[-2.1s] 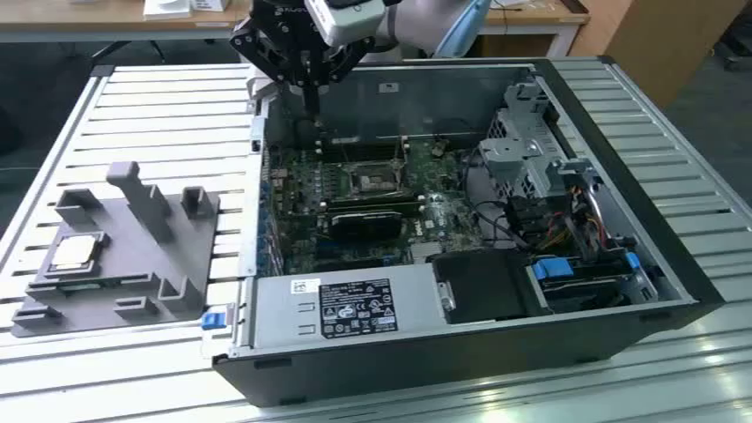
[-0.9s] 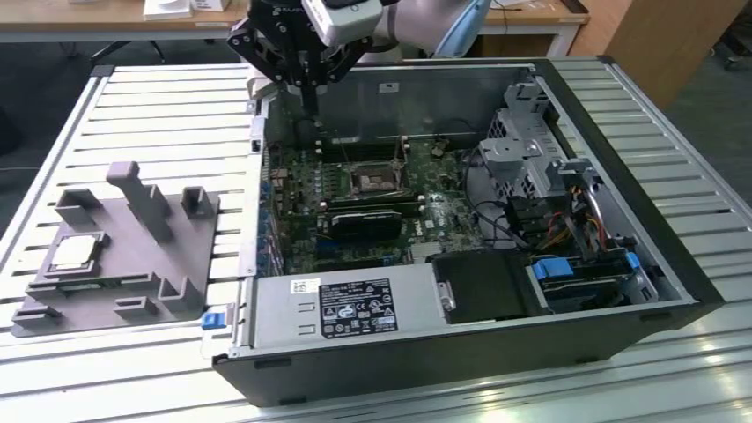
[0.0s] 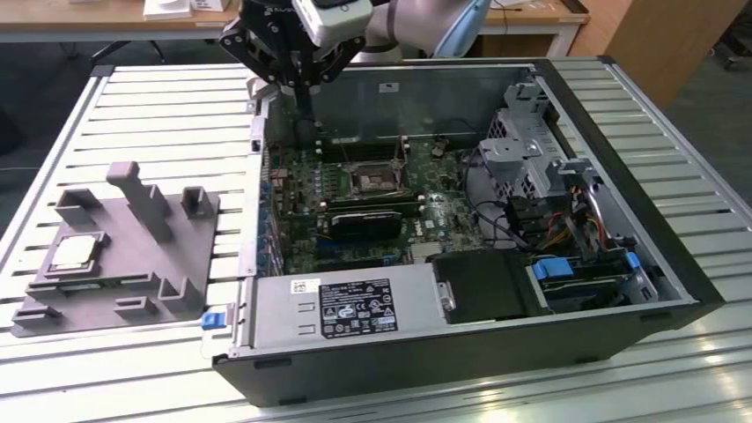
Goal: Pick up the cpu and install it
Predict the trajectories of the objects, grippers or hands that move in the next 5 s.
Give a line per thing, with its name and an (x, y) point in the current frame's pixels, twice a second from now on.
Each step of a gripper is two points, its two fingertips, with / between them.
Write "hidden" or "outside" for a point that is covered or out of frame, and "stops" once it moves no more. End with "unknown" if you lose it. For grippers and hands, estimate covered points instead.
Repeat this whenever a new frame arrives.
black robot gripper: (302, 113)/(309, 113) (296, 114)/(303, 114) (290, 114)/(297, 114) (284, 115)/(291, 114) (278, 115)/(285, 114) (274, 116)/(282, 115) (270, 117)/(278, 115) (267, 118)/(275, 116) (264, 118)/(272, 117) stops

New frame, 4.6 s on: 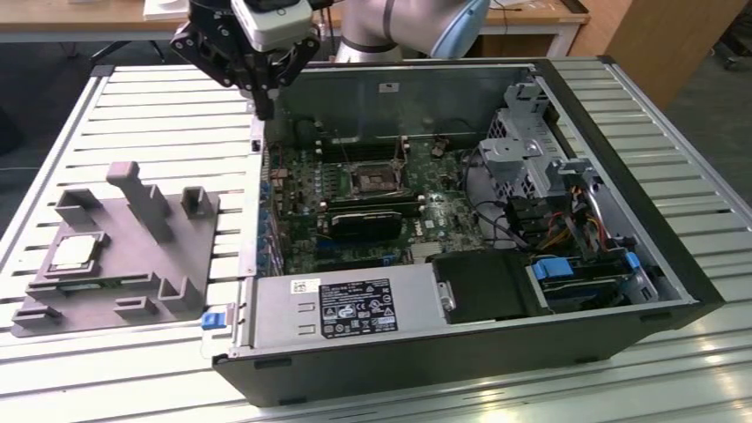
black robot gripper: (261, 119)/(269, 118) (259, 119)/(267, 118) (257, 120)/(265, 119) (255, 120)/(263, 119) (253, 121)/(261, 120) (251, 121)/(259, 120) (249, 121)/(257, 120) (248, 121)/(256, 120) stops

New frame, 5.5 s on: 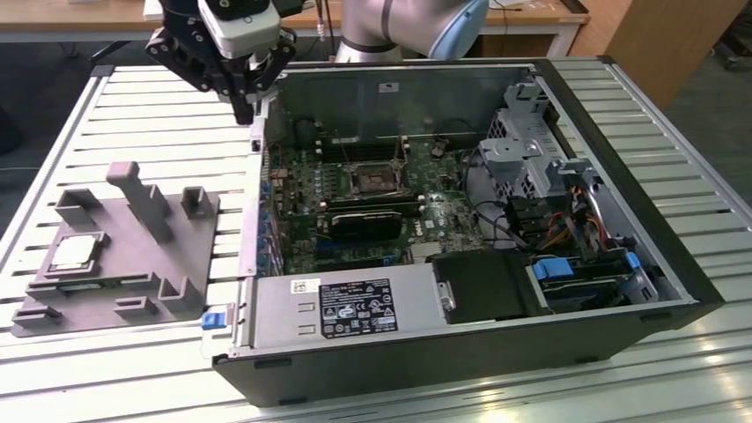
black robot gripper: (241, 123)/(249, 122) (239, 124)/(247, 122) (237, 124)/(245, 123) (235, 124)/(243, 123) (233, 124)/(241, 123) (231, 125)/(239, 124) (229, 125)/(237, 124) (227, 125)/(235, 124) (224, 126)/(233, 125) stops

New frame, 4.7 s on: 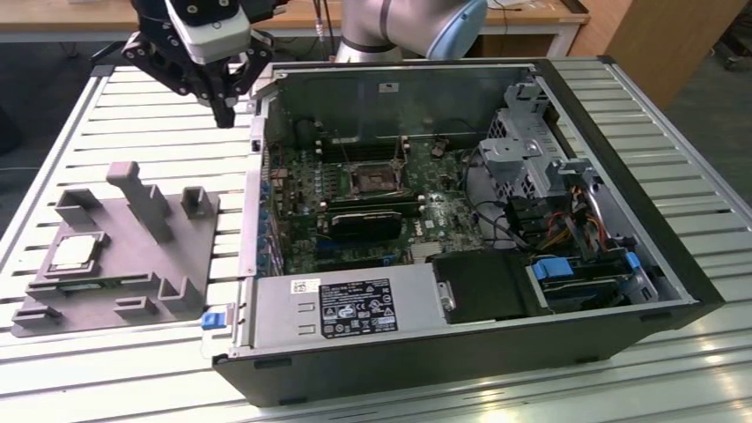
black robot gripper: (221, 127)/(229, 126) (219, 127)/(228, 126) (218, 127)/(226, 126) (216, 127)/(224, 126) (214, 128)/(223, 126) (213, 128)/(221, 127) (210, 128)/(219, 127) (208, 129)/(216, 128) (206, 129)/(214, 128) stops

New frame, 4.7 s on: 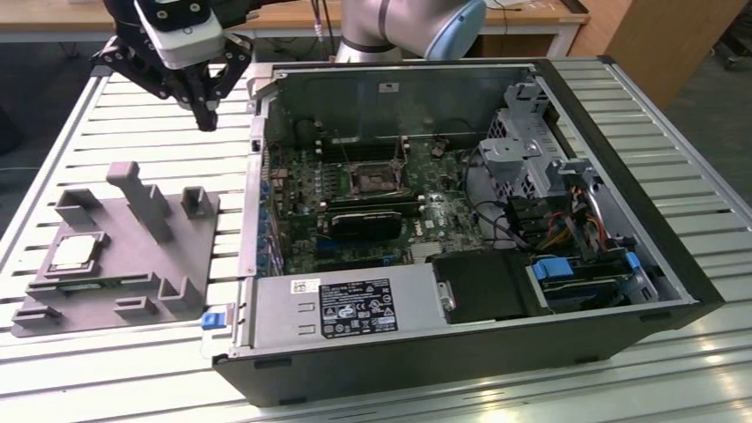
black robot gripper: (203, 129)/(211, 128) (201, 130)/(209, 129) (199, 131)/(207, 129) (197, 131)/(205, 130) (195, 131)/(203, 130) (193, 132)/(201, 130) (190, 132)/(199, 130) (188, 132)/(196, 131) (185, 133)/(194, 132) stops

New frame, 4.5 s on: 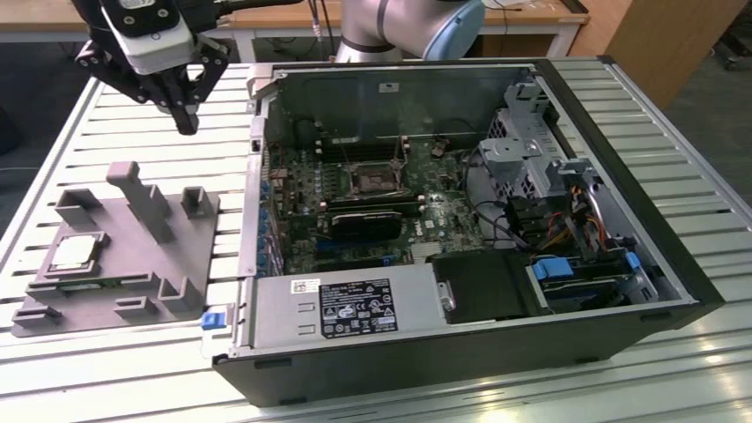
black robot gripper: (183, 134)/(192, 133) (181, 134)/(190, 133) (179, 135)/(188, 133) (177, 135)/(186, 134) (175, 135)/(184, 134) (174, 135)/(182, 134) (172, 136)/(180, 135) (169, 137)/(178, 135) (167, 137)/(176, 136) (163, 138)/(171, 137) (156, 139)/(165, 138)

